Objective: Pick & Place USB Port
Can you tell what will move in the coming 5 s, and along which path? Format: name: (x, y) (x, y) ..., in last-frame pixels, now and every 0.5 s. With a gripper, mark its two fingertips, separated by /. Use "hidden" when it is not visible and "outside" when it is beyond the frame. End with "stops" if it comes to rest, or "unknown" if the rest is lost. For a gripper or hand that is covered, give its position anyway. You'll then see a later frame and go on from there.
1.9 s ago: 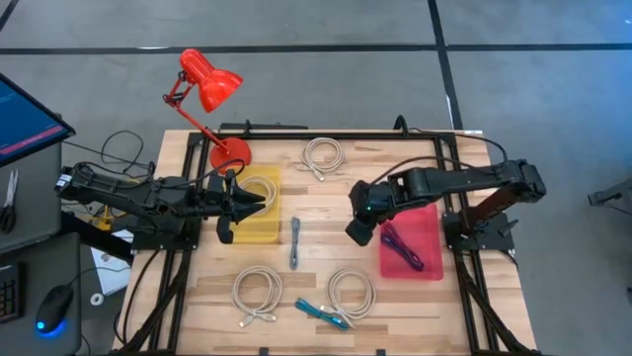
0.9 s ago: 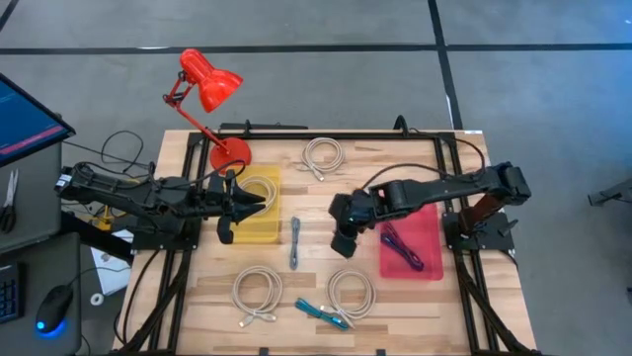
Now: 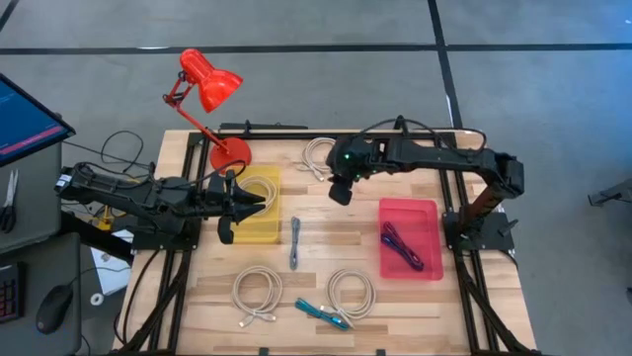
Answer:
coiled white USB cable: (323, 157) (323, 157) (323, 157) (323, 157) (323, 157) (326, 157) (331, 154) (324, 142) (316, 151) (309, 166) (306, 177)
robot's left gripper: (266, 200)/(266, 206) (266, 197)/(266, 203) (266, 196)/(266, 201) (266, 196)/(266, 201) (266, 196)/(266, 201) (265, 194)/(266, 199) (265, 194)/(266, 199) (265, 194)/(266, 199) (263, 179)/(264, 182) (280, 189)/(281, 191) (290, 192)/(290, 194)
robot's right gripper: (327, 182)/(329, 176) (327, 163)/(328, 157) (330, 172)/(331, 163) (328, 171)/(328, 158) (326, 174)/(326, 162) (329, 171)/(329, 169) (328, 168)/(328, 168) (324, 155)/(324, 155) (321, 175)/(321, 175) (315, 190)/(315, 190) (312, 201)/(312, 201)

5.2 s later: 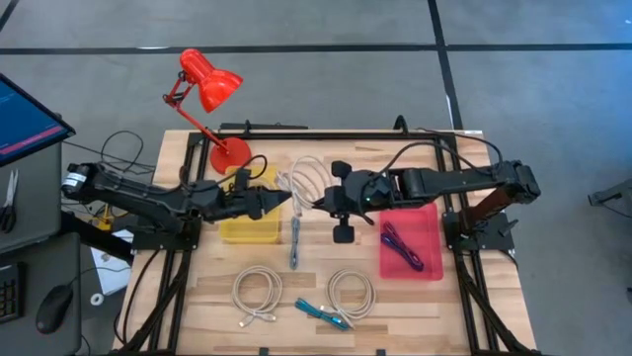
coiled white USB cable: (305, 182) (307, 187) (303, 185) (300, 184) (286, 189) (259, 204) (255, 207) (252, 210) stops
robot's left gripper: (292, 192)/(292, 195) (293, 188)/(293, 190) (292, 187)/(293, 188) (292, 189)/(292, 190) (272, 187)/(272, 188) (257, 204)/(258, 206) (247, 210)/(249, 212) (246, 211)/(248, 213) (246, 209)/(248, 213) (246, 210)/(248, 213) (246, 203)/(253, 212)
robot's right gripper: (313, 208)/(313, 208) (313, 214)/(313, 214) (313, 215)/(313, 213) (323, 214)/(322, 204) (351, 189)/(352, 179) (364, 164)/(367, 156) stops

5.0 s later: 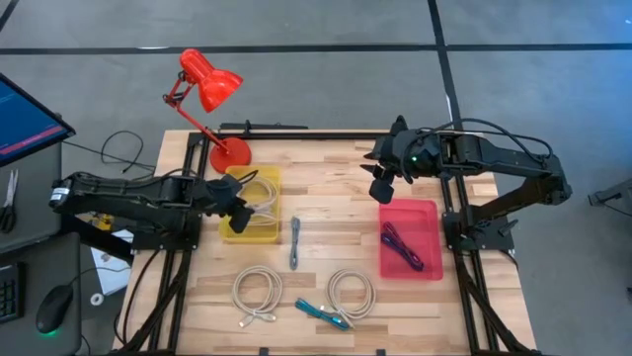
robot's left gripper: (246, 203)/(253, 212) (244, 195)/(251, 206) (240, 182)/(248, 192) (254, 181)/(253, 194) (254, 186)/(251, 199) (254, 196)/(251, 205) (268, 209)/(267, 213) (275, 229)/(275, 229) (292, 220)/(292, 220) (307, 233)/(307, 233) (299, 228)/(299, 228)
robot's right gripper: (361, 166)/(363, 158) (362, 160)/(366, 152) (363, 158)/(366, 151) (363, 159)/(366, 151) (360, 156)/(363, 149) (355, 169)/(358, 162) (354, 180)/(357, 173) (368, 180)/(372, 173) (377, 174)/(380, 167) (378, 168)/(382, 160) (379, 166)/(382, 158)

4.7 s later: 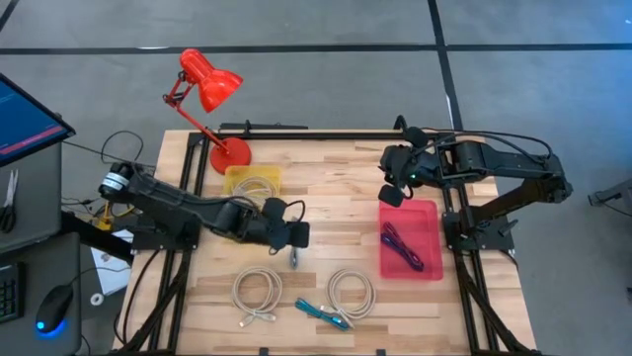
robot's left gripper: (301, 233)/(301, 233) (298, 232)/(298, 232) (291, 234)/(291, 234) (286, 234)/(292, 235) (288, 232)/(295, 233) (289, 232)/(294, 232) (296, 241)/(301, 241) (299, 238)/(300, 238) (301, 238)/(301, 238) (313, 232)/(313, 232) (322, 229)/(322, 229)
robot's right gripper: (379, 167)/(382, 159) (380, 162)/(384, 154) (381, 158)/(385, 150) (381, 158)/(385, 150) (381, 156)/(386, 149) (382, 152)/(387, 145) (383, 152)/(386, 145) (383, 152)/(387, 145) (383, 152)/(387, 145) (380, 161)/(382, 153) (378, 161)/(381, 153)

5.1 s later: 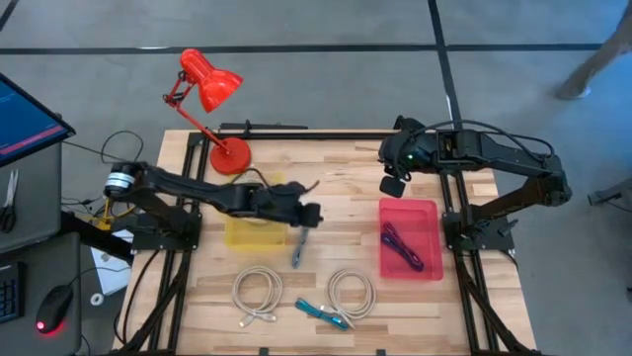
bundled grey USB cable: (301, 243) (301, 243) (301, 243) (301, 243) (301, 243) (301, 243) (301, 243) (301, 243) (301, 243) (300, 242) (305, 226)
robot's left gripper: (322, 219)/(322, 219) (318, 197)/(318, 197) (319, 193)/(319, 193) (313, 218)/(313, 218) (304, 222)/(304, 222) (305, 224)/(305, 224) (297, 229)/(304, 233) (299, 228)/(309, 232) (302, 228)/(311, 231) (303, 232)/(306, 233) (305, 229)/(306, 229)

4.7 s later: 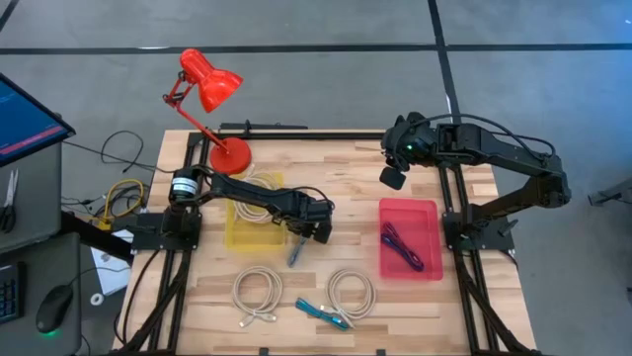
bundled grey USB cable: (300, 242) (308, 216) (315, 189) (322, 174) (327, 176) (328, 176) (329, 176) (329, 175) (356, 171) (391, 166) (419, 191)
robot's left gripper: (304, 232)/(305, 233) (307, 218)/(308, 218) (308, 178)/(309, 178) (329, 165)/(329, 166) (331, 165)/(332, 165) (331, 164)/(332, 165) (332, 165)/(332, 165) (333, 165)/(334, 166) (332, 166)/(333, 168) (324, 169)/(328, 176) (308, 160)/(312, 166)
robot's right gripper: (381, 153)/(385, 145) (381, 153)/(385, 145) (383, 158)/(386, 150) (380, 171)/(381, 166) (351, 187)/(353, 175) (331, 195)/(333, 182) (324, 194)/(326, 182) (319, 187)/(319, 185) (328, 180)/(328, 179) (383, 177)/(383, 177) (415, 207)/(415, 207)

